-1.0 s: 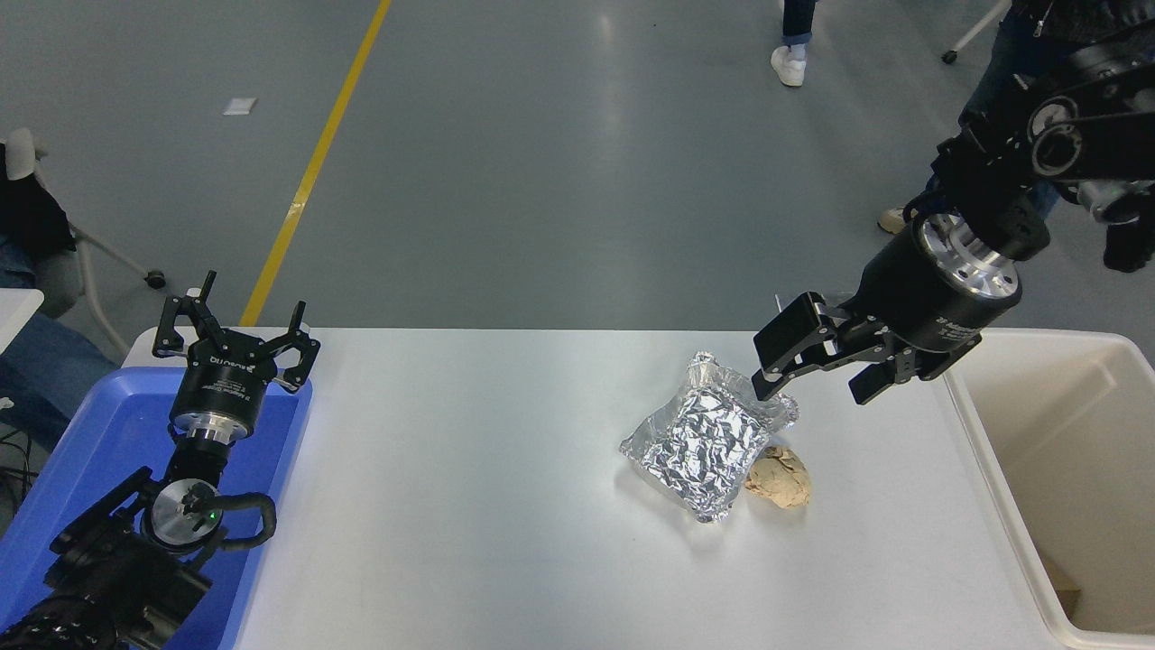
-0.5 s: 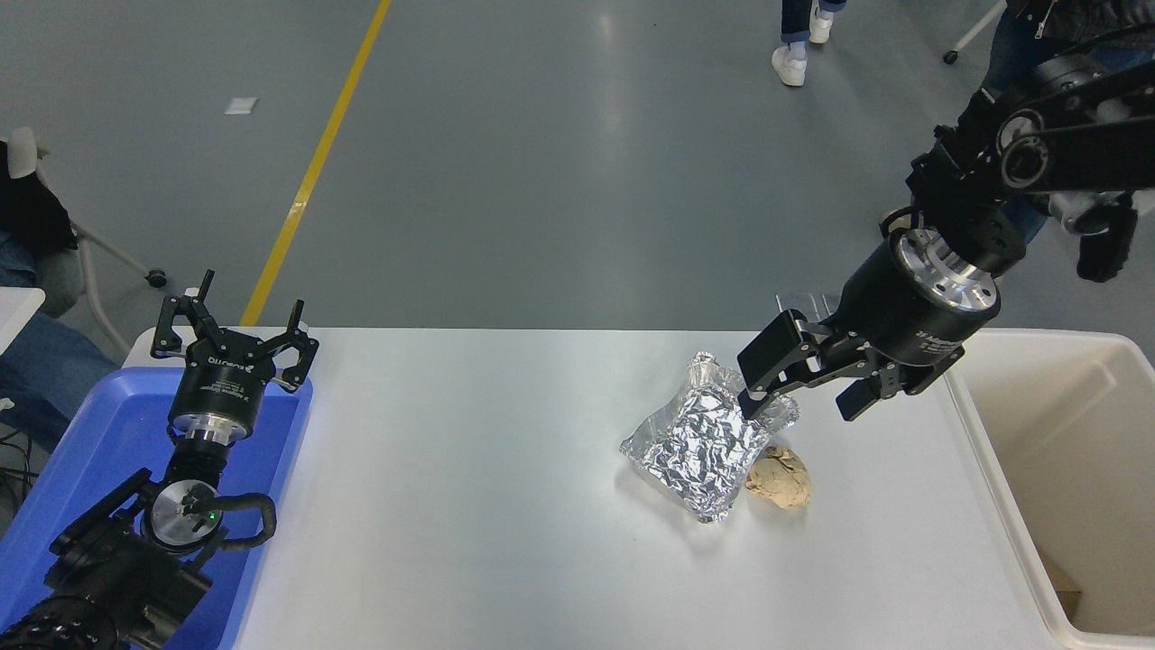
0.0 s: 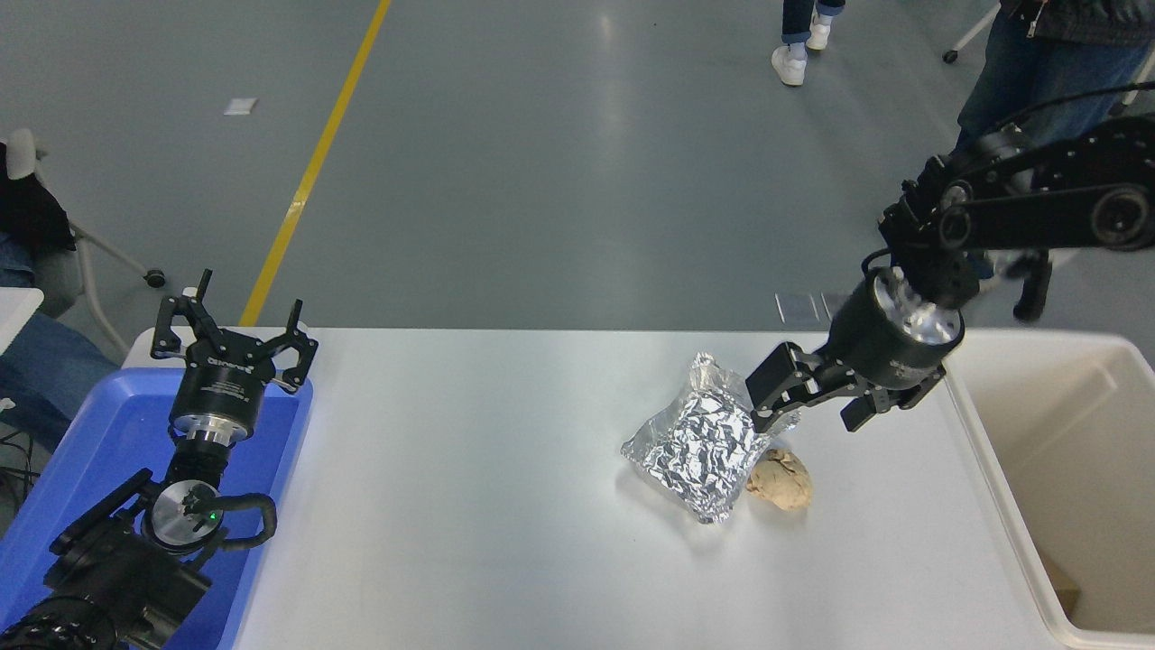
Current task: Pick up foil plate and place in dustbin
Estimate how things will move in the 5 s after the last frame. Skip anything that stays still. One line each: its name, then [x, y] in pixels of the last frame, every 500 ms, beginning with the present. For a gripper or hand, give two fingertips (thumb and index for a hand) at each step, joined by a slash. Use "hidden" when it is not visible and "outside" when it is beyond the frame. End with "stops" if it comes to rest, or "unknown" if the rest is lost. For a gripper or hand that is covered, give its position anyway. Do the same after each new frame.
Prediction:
crinkled foil plate: [706, 439] [706, 439] [706, 439] [701, 437] [697, 448] [747, 375] [775, 344] [845, 331] [1039, 311] [1108, 392] [1095, 457]
crumpled brown paper ball: [778, 478] [778, 478] [778, 478] [775, 483] [813, 492] [801, 484] stops
bystander's hand: outside outside outside outside outside [1036, 16]/[1052, 31] outside [1005, 87]/[987, 85] [1065, 156]/[1050, 159] [1066, 282]/[1050, 278] [1012, 329]/[995, 328]
robot's right gripper: [764, 417]/[846, 416] [767, 392]/[837, 391] [747, 429]/[803, 433] [754, 440]/[758, 441] [750, 436]/[750, 436] [804, 350]/[804, 350] [826, 311]/[826, 311] [907, 297]/[907, 297] [1126, 292]/[1126, 292] outside [1121, 436]/outside

